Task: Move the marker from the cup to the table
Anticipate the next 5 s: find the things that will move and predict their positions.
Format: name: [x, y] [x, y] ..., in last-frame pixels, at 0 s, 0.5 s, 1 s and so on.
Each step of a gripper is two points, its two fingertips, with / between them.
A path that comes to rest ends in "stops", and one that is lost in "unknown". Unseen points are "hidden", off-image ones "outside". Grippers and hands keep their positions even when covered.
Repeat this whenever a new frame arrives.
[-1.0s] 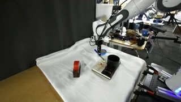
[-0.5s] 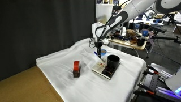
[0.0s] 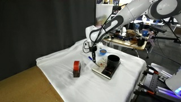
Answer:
marker with blue cap: [94, 62] [92, 63] [94, 63] [97, 64] [96, 65] [93, 65] [91, 67] [95, 70] [99, 71] [97, 72] [94, 78]
gripper: [95, 61]/[95, 62] [92, 63]/[92, 64] [94, 63]/[95, 64] [98, 64]/[98, 64] [97, 65]/[97, 65] [94, 64]/[95, 65] [92, 66]/[92, 67] [96, 70]/[97, 71] [99, 71]/[100, 72] [97, 71]/[98, 71] [95, 77]/[96, 78]

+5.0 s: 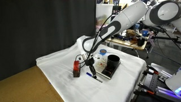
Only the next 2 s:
marker with blue cap: [94, 78] [94, 78] [94, 78] [94, 83] [93, 84]

